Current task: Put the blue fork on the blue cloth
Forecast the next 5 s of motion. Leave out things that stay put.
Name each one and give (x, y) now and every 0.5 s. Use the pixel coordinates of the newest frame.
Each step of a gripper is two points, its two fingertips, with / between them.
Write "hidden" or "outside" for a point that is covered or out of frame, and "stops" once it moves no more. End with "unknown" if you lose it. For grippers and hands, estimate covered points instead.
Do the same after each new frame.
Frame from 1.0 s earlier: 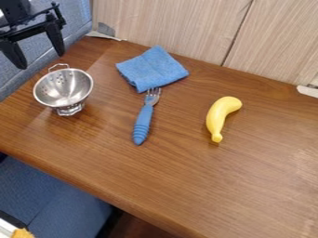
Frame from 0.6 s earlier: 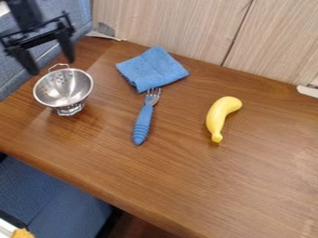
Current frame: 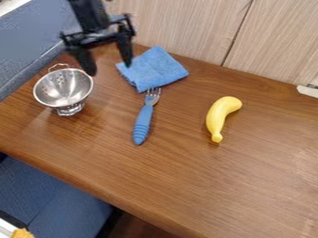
blue fork: (146, 116) (146, 116) (146, 116) (144, 116) (142, 119) (138, 103) (134, 71) (142, 57) (144, 71) (146, 80) (147, 84)
black robot gripper: (93, 76)/(128, 67) (117, 105)/(149, 103) (129, 124)/(159, 124) (134, 122)/(153, 122) (134, 124)/(149, 125) (130, 108)/(146, 108) (127, 76)/(144, 75) (135, 64)/(151, 62) (138, 78)/(154, 76) (139, 87)/(155, 86) (138, 90)/(162, 88)

